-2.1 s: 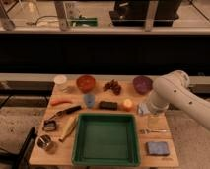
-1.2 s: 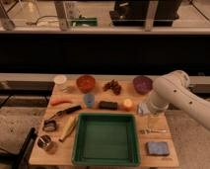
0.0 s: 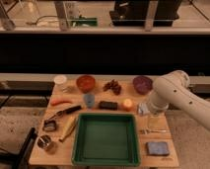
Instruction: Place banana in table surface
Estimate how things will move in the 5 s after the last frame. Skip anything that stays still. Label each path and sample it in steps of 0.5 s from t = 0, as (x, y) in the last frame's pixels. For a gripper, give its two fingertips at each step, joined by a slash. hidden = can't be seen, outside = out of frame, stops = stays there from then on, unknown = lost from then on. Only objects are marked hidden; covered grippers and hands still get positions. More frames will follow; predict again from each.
robot's right gripper: (150, 124)/(144, 101) (148, 126)/(141, 102) (145, 127)/(138, 103) (137, 128)/(130, 104) (141, 127)/(134, 103) (135, 127)/(128, 104) (131, 126)/(124, 103) (128, 125)/(121, 102) (129, 123)/(121, 100) (122, 121)/(114, 99) (118, 122)/(109, 99)

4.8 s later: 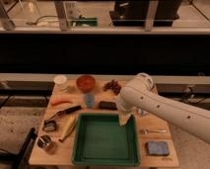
robot's right gripper: (121, 121)/(113, 98) (114, 123)/(103, 101) (106, 123)/(94, 103) (97, 123)/(84, 103) (89, 124)/(81, 102) (85, 125)/(76, 104) (80, 126)/(71, 106) (72, 126)/(63, 106) (70, 128)/(62, 107) (65, 129)/(58, 108) (66, 130)/(58, 109)

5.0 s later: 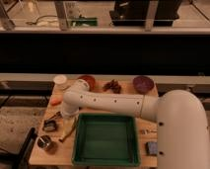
yellow banana: (68, 128) (68, 128) (68, 128) (68, 128) (68, 128) (68, 128) (67, 129) (66, 128) (65, 125) (64, 122) (63, 122)
robot's right gripper: (66, 130)/(58, 109) (70, 128)/(62, 109) (72, 131)/(61, 112) (72, 132)/(60, 115) (69, 133)/(58, 120) (65, 132)/(59, 125) (63, 132)/(59, 128) (61, 128)/(59, 126) (60, 126)/(58, 124) (60, 122)/(58, 120) (59, 122)/(57, 120)

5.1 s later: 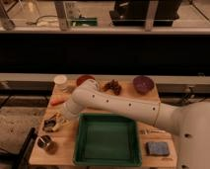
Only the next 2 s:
yellow banana: (63, 122) (62, 122) (62, 121) (64, 120) (66, 119)
robot's right gripper: (59, 122)/(57, 120) (58, 123)/(56, 121) (58, 122)/(56, 120) (60, 120)/(58, 118) (62, 119)/(60, 117)

